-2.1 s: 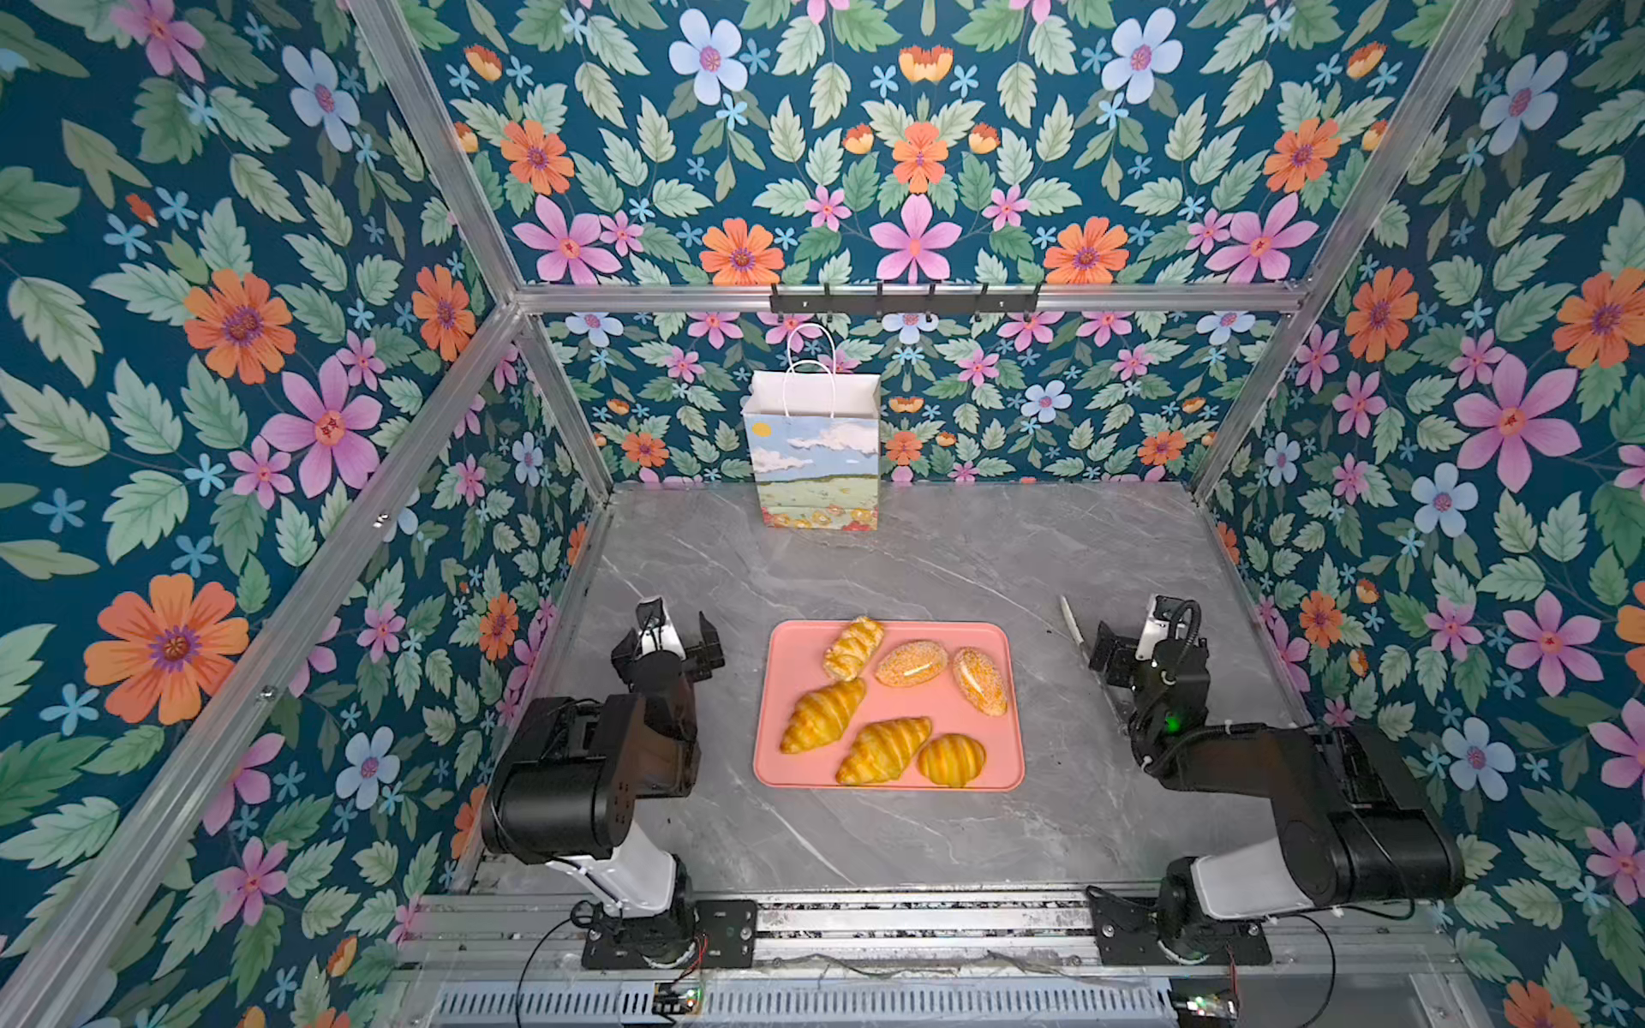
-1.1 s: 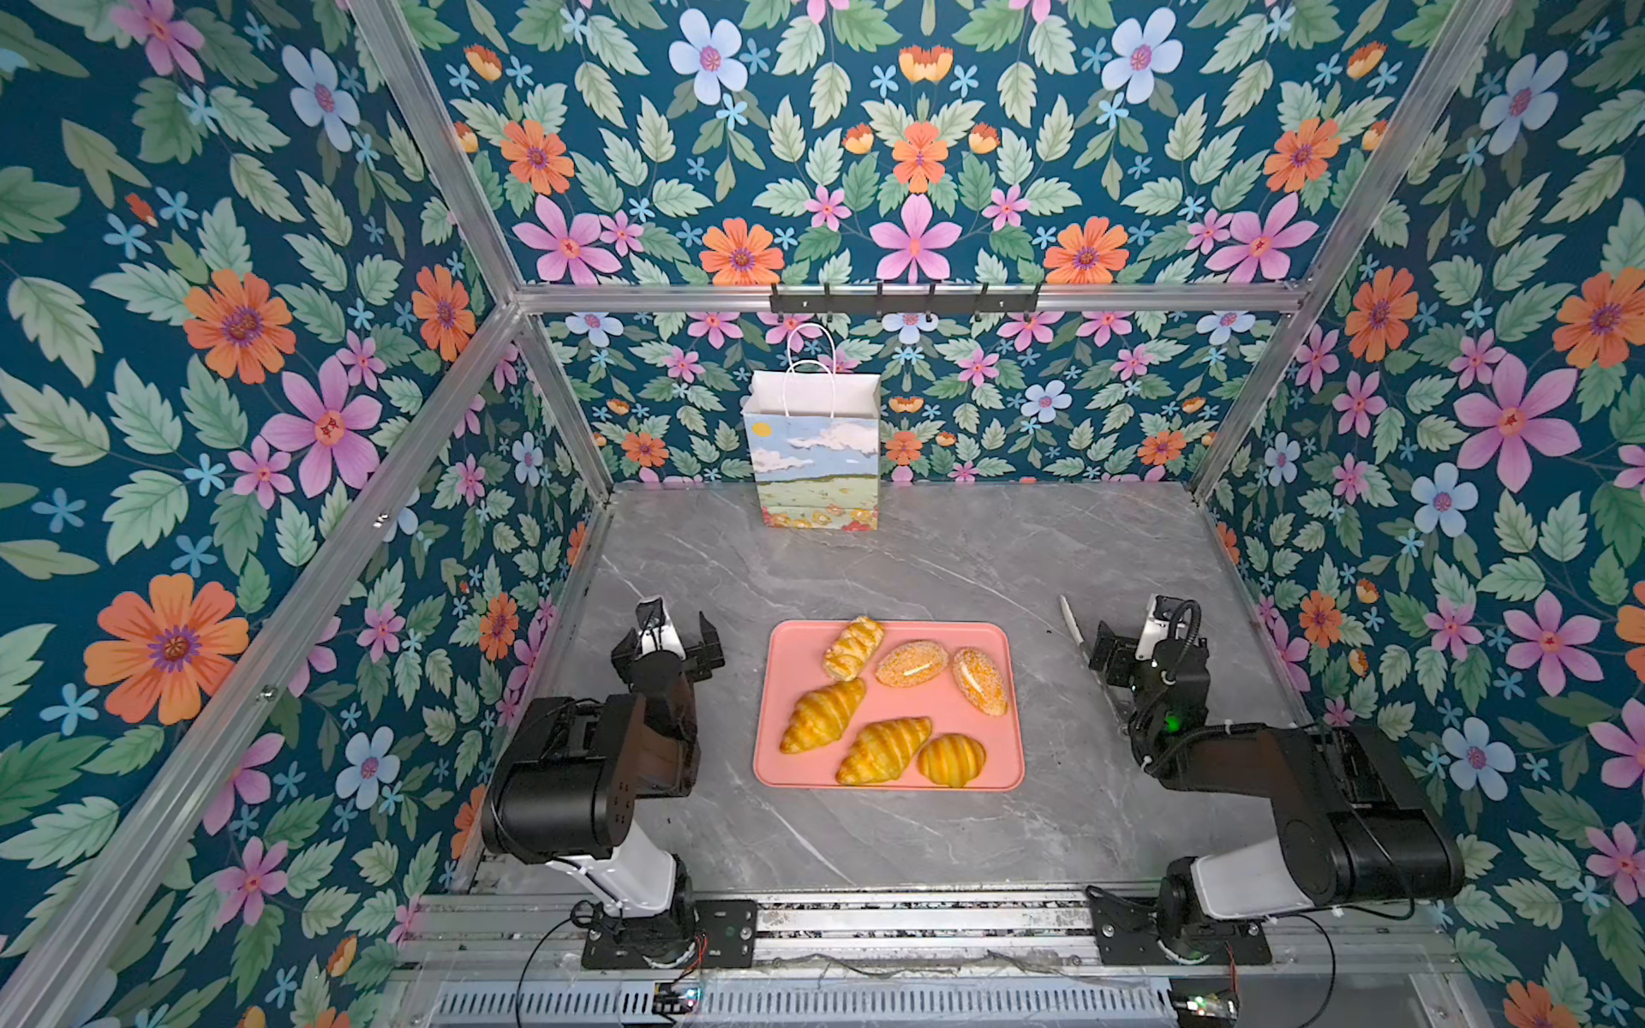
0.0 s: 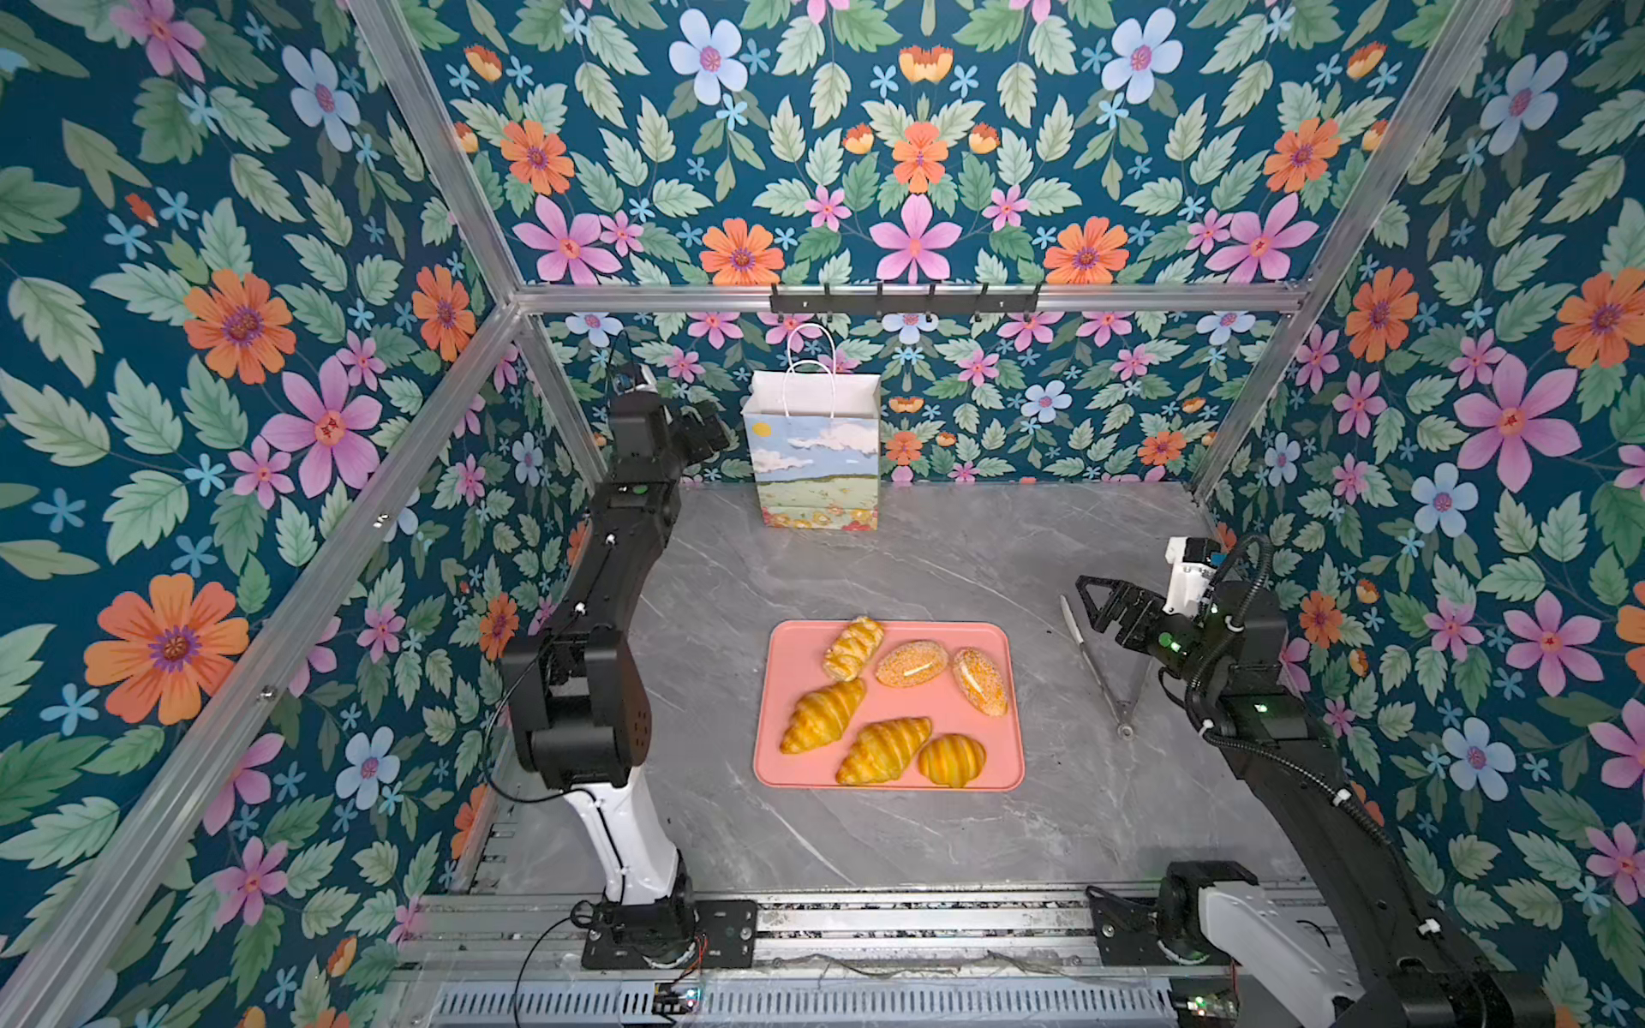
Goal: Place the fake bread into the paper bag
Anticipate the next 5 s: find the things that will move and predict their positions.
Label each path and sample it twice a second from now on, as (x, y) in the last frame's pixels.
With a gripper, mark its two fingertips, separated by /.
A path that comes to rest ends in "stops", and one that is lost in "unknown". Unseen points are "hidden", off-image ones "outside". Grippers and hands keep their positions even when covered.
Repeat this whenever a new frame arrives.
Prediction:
landscape-print paper bag: (812, 452) (812, 452) (816, 452) (822, 452) (822, 453) (822, 455) (835, 468) (854, 483) (856, 493) stops
left gripper: (735, 437)/(707, 406) (750, 403)/(727, 375) (755, 406)/(739, 384) (761, 406)/(754, 392) (760, 407)/(756, 400) (758, 414)/(756, 406) (774, 421)/(771, 414) (805, 456)/(802, 449) (806, 474)/(804, 467) (805, 479)/(802, 471) (817, 471)/(815, 464)

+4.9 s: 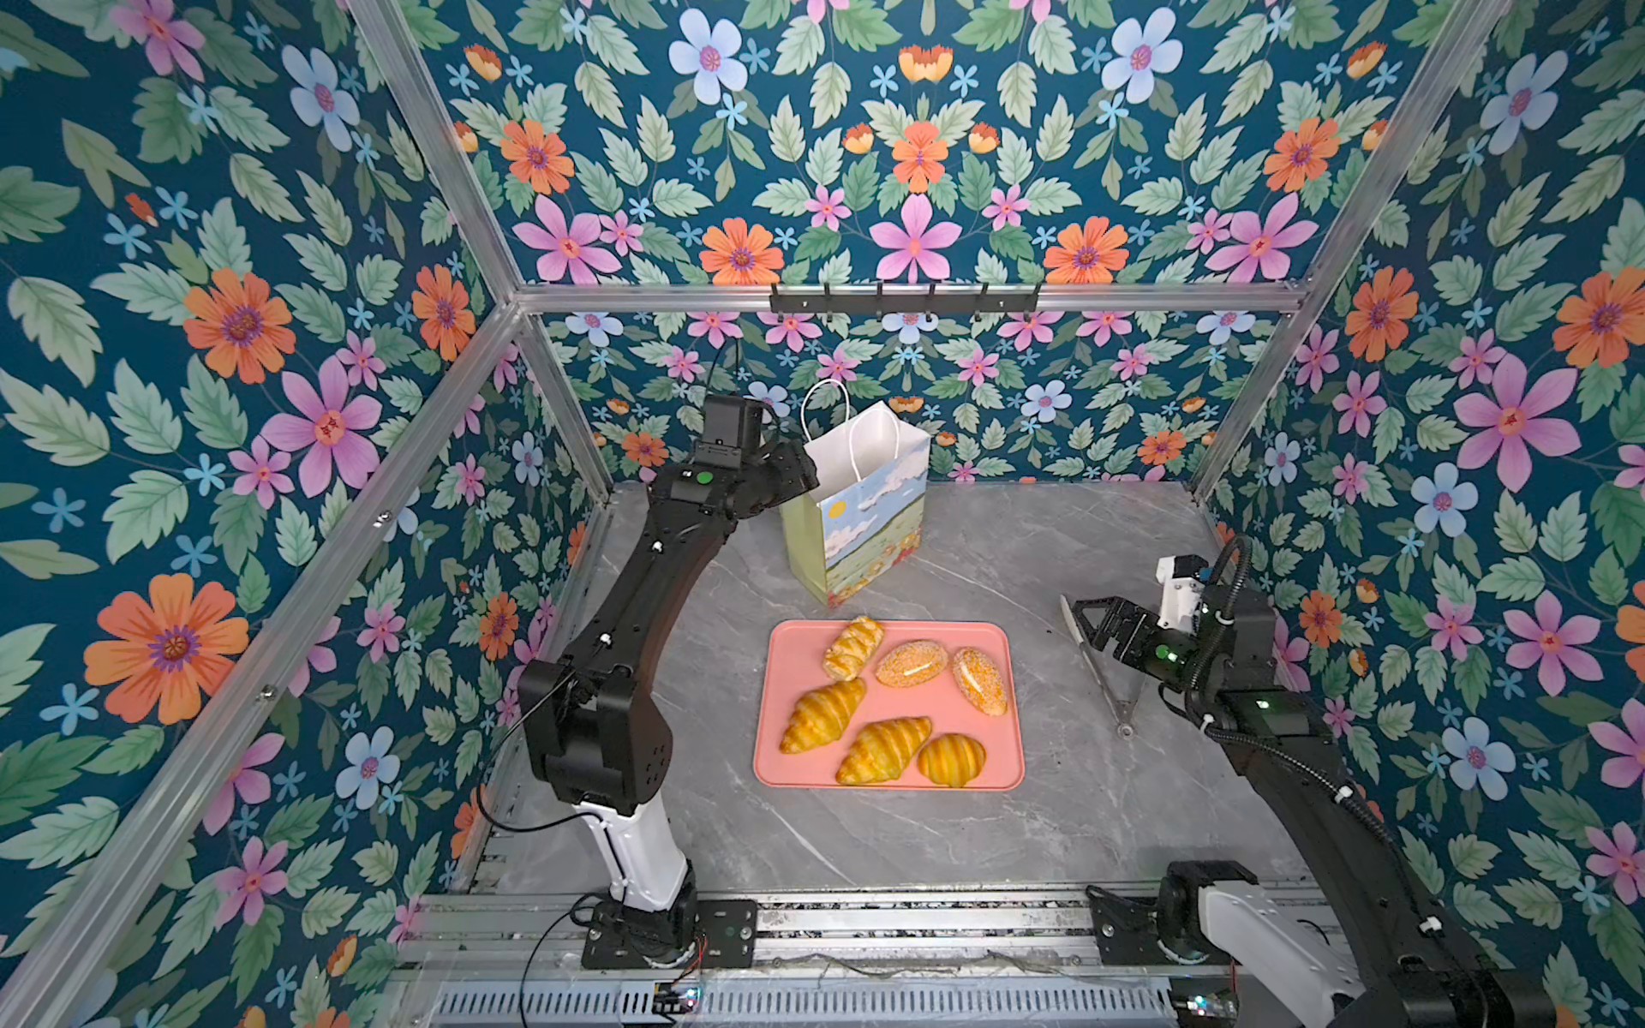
metal tongs with white tips: (1113, 660) (1113, 660) (1113, 660) (1113, 660) (1113, 660) (1113, 660) (1113, 660) (1113, 660) (1113, 660) (1105, 655) (1082, 642)
left gripper: (817, 470)/(815, 463) (817, 475)/(815, 468) (812, 470)/(810, 463) (797, 470)/(794, 463) (801, 466)/(798, 457) (806, 461)/(801, 451) (790, 475)/(779, 453) (769, 493)/(750, 457) (766, 496)/(748, 457) (774, 501)/(761, 465) (879, 509)/(838, 488)
right gripper: (1072, 604)/(1110, 601) (1072, 607)/(1110, 604) (1079, 619)/(1118, 614) (1100, 678)/(1131, 650) (1098, 682)/(1129, 654) (1095, 685)/(1126, 657) (1090, 679)/(1128, 661) (1085, 671)/(1131, 666) (1082, 666)/(1131, 663) (1092, 666)/(1113, 666) (1072, 655)/(1092, 648)

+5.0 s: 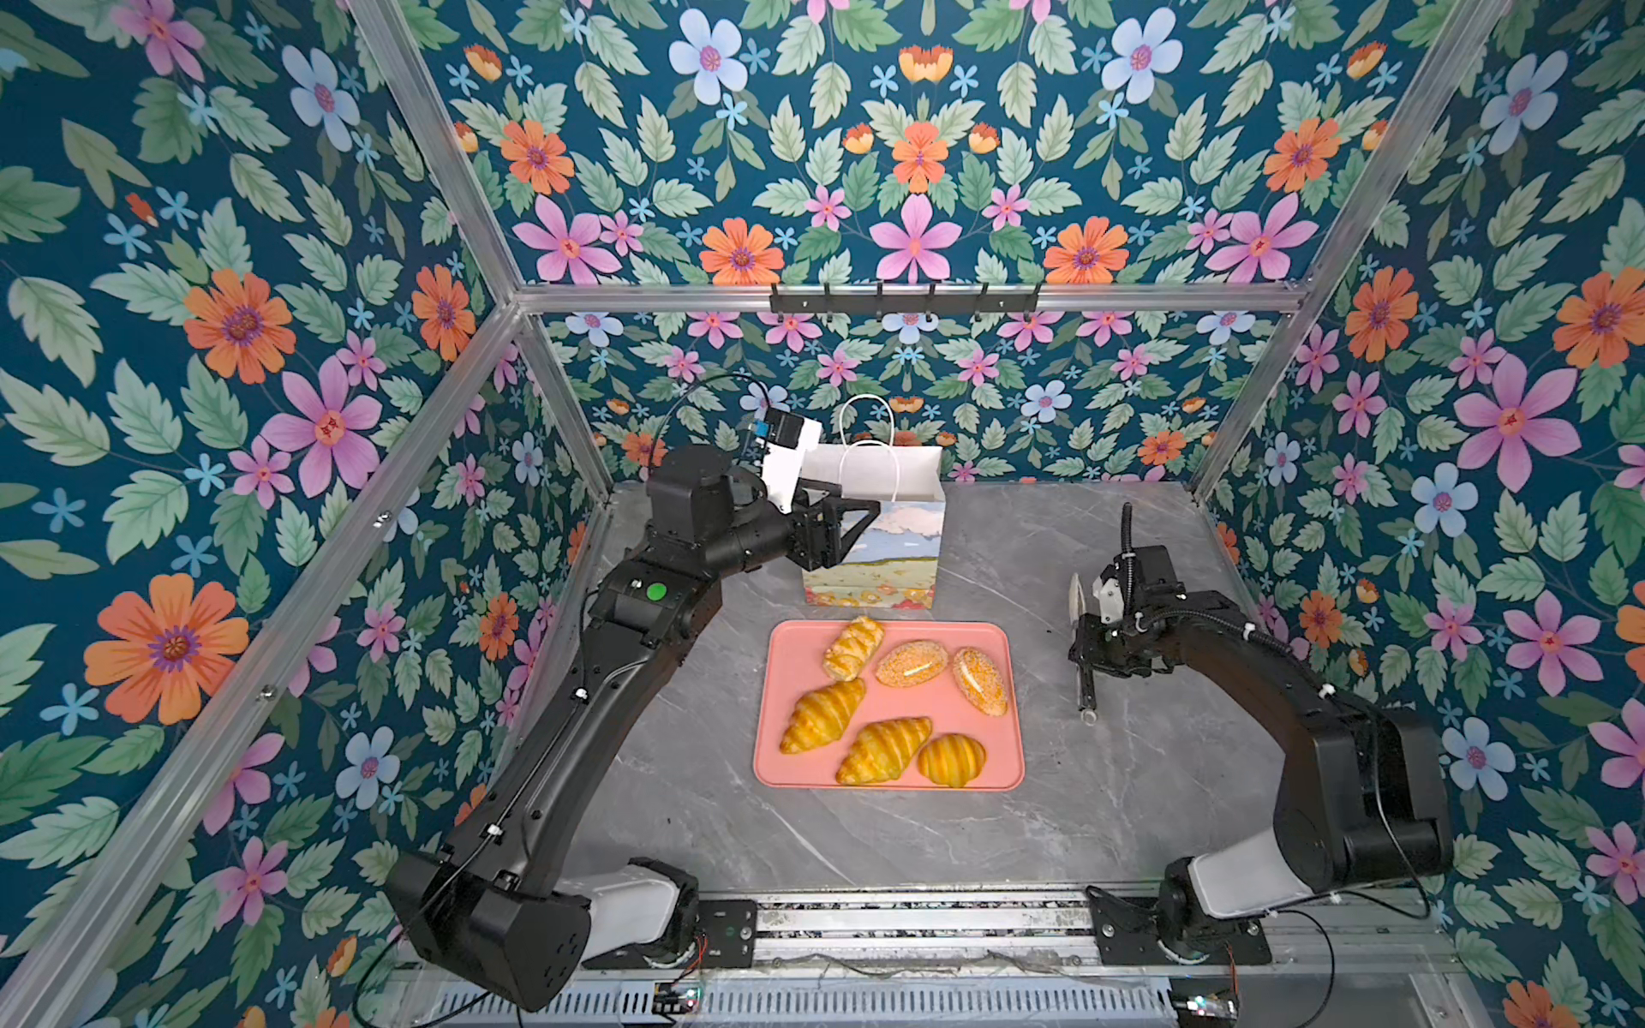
metal tongs with white tips: (1082, 642) (1033, 640) (995, 678) (992, 689) (979, 696) (973, 694) (965, 690) (962, 687) (965, 674) (976, 647) (969, 633)
left gripper: (879, 509)/(838, 488) (949, 604)/(912, 581) (982, 676)/(966, 642) (987, 704)/(977, 668) (972, 709)/(972, 686) (954, 703)/(954, 686) (945, 700)/(945, 684) stops
right gripper: (1072, 655)/(1092, 648) (1020, 655)/(1044, 642) (984, 689)/(1005, 676) (979, 702)/(1002, 689) (982, 709)/(1002, 691) (986, 709)/(1002, 683) (983, 709)/(998, 677) (980, 709)/(997, 676) (978, 709)/(997, 674) (972, 710)/(1001, 670) (982, 712)/(1015, 668)

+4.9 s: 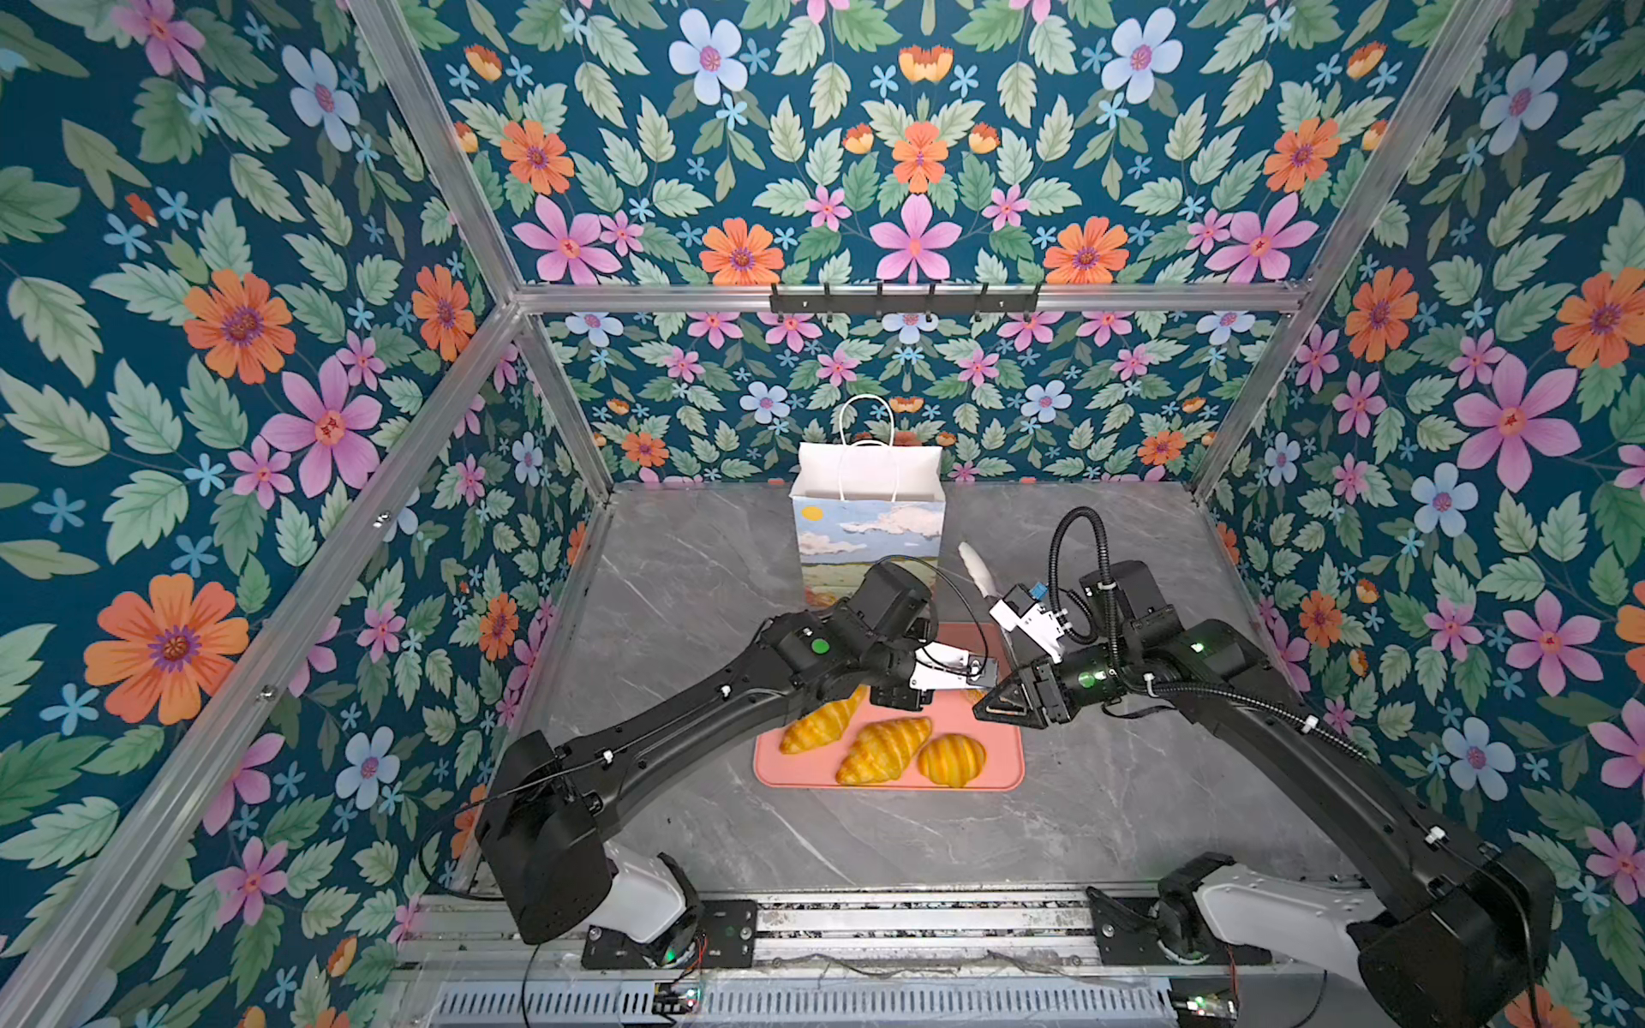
metal tongs with white tips: (972, 635) (959, 625) (946, 639) (942, 654) (943, 658) (946, 658) (956, 653) (967, 677) (972, 685) (974, 678) (956, 691)
left gripper: (941, 694)/(941, 681) (941, 668)/(941, 658) (941, 679)/(939, 669) (942, 694)/(940, 684) (946, 699)/(943, 689) (951, 702)/(941, 681) (954, 712)/(915, 663) (946, 705)/(910, 658) (947, 715)/(936, 662) (951, 704)/(936, 668) (933, 714)/(923, 684)
right gripper: (974, 712)/(1008, 668) (1013, 712)/(1046, 666) (1009, 694)/(1044, 653) (997, 688)/(1029, 648) (990, 686)/(1013, 653) (990, 681)/(1002, 660) (995, 668)/(1005, 653) (998, 690)/(1007, 669) (1000, 697)/(1008, 674) (1000, 689)/(1008, 663) (1005, 717)/(1010, 666)

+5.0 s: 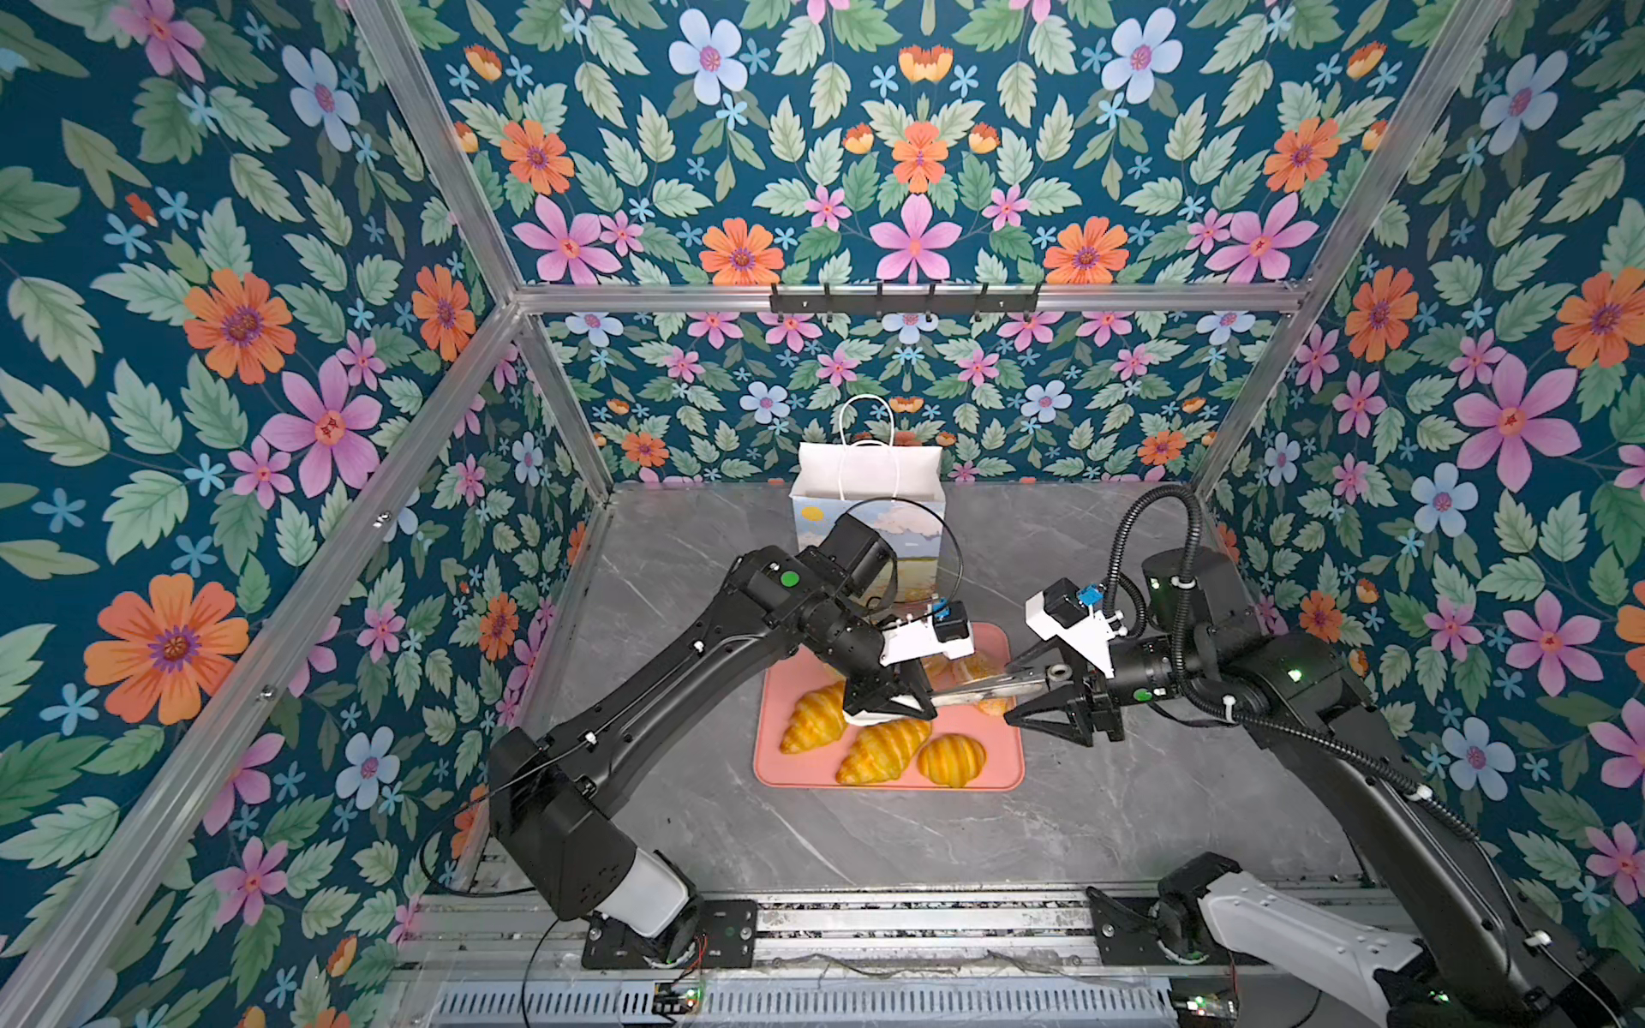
metal tongs with white tips: (956, 691) (949, 715) (950, 713) (947, 712) (943, 711) (943, 709) (943, 707) (959, 707) (1013, 686) (1022, 695) (1021, 697)
left gripper: (933, 714)/(923, 684) (928, 741)/(916, 710) (932, 736)/(920, 706) (932, 730)/(922, 702) (929, 730)/(918, 700) (933, 722)/(918, 691) (936, 720)/(918, 689) (915, 666)/(879, 637) (830, 591)/(799, 589) (810, 604)/(785, 601) (803, 609)/(780, 607)
right gripper: (1005, 717)/(1010, 666) (998, 722)/(996, 675) (988, 726)/(987, 681) (980, 727)/(978, 687) (983, 727)/(984, 691) (976, 725)/(982, 699) (974, 725)/(984, 702) (974, 722)/(987, 702) (1018, 704)/(1033, 689) (1027, 717)/(1044, 700) (1024, 721)/(1043, 703)

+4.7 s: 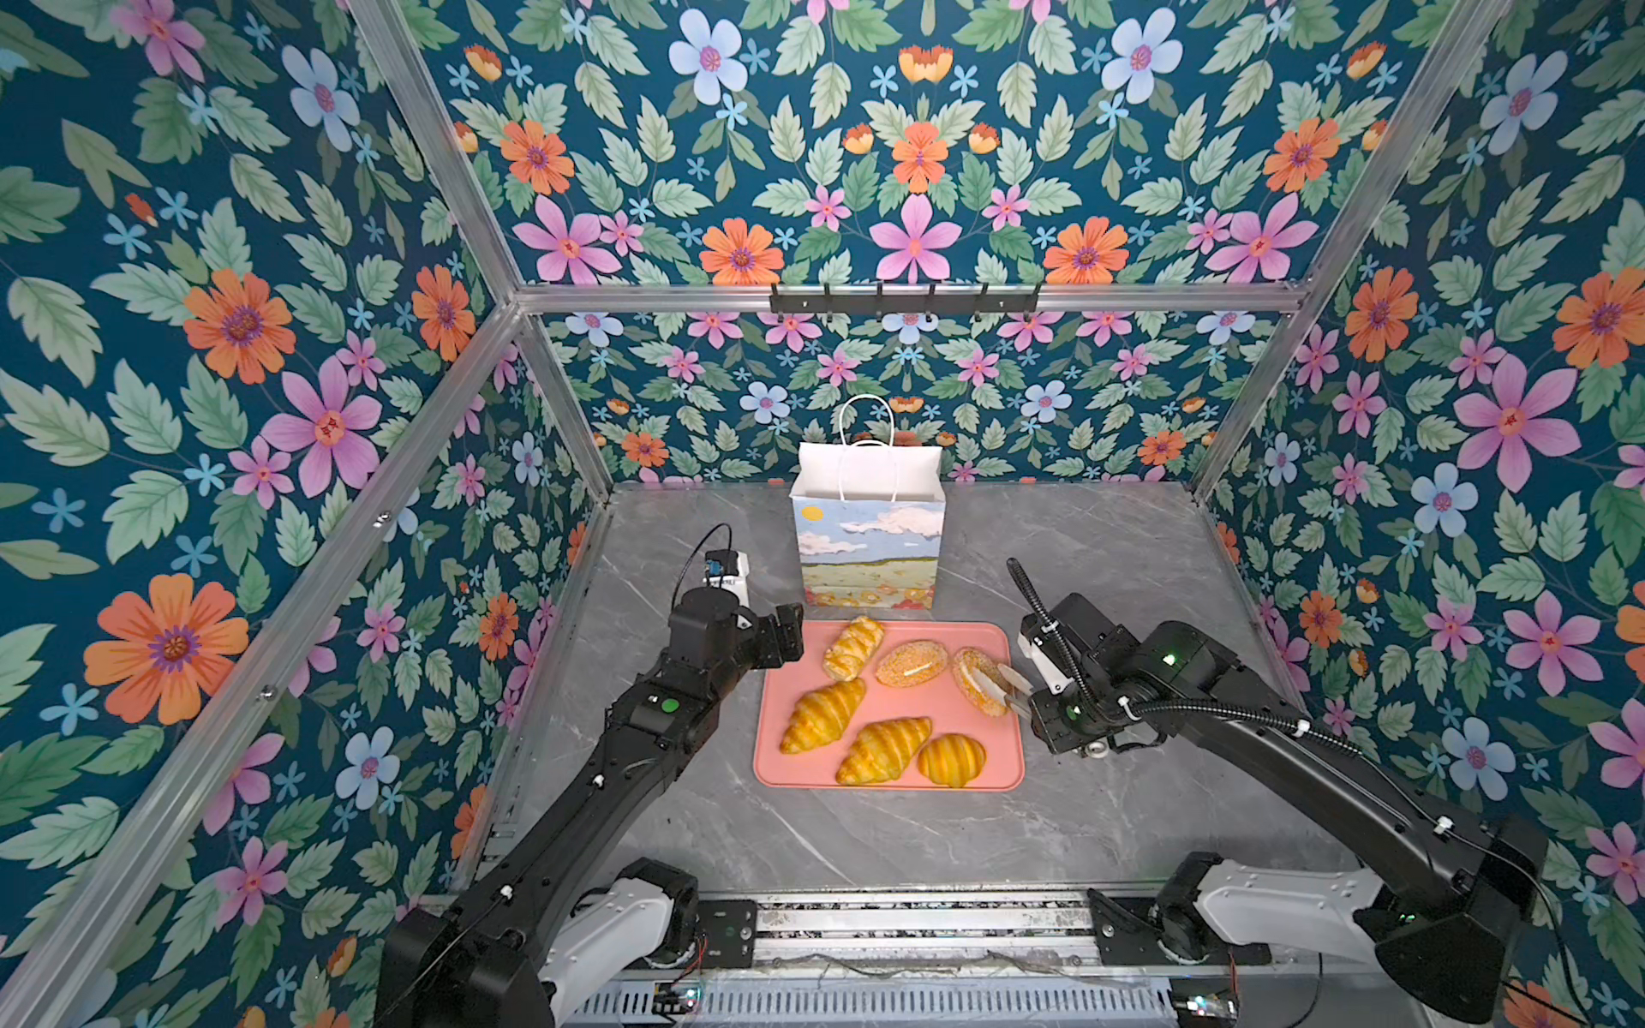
metal tongs with white tips: (1025, 699) (1018, 696) (1010, 694) (1002, 694) (998, 692) (1010, 664) (1052, 575) (1028, 515) (987, 465) (966, 475) (956, 481)
oval sugared bread roll: (979, 678) (982, 678) (984, 678) (982, 678) (980, 674) (979, 638) (1010, 533) (975, 473) (923, 429) (897, 445) (892, 455)
left gripper: (802, 609)/(779, 607) (804, 609)/(781, 607) (807, 609)/(784, 607) (804, 609)/(781, 607) (802, 611)/(779, 609) (808, 587)/(783, 584) (810, 505)/(792, 496) (811, 480)/(795, 467) (812, 473)/(797, 457) (817, 463)/(802, 450) (823, 463)/(807, 450)
right gripper: (1031, 722)/(1049, 704) (1019, 720)/(1040, 703) (1008, 717)/(1031, 702) (1000, 717)/(1022, 701) (997, 715)/(1018, 699) (1008, 685)/(1028, 670) (1047, 598)/(1066, 581) (1029, 539)/(1046, 521) (995, 491)/(1010, 473) (979, 496)/(992, 478) (974, 501)/(987, 483)

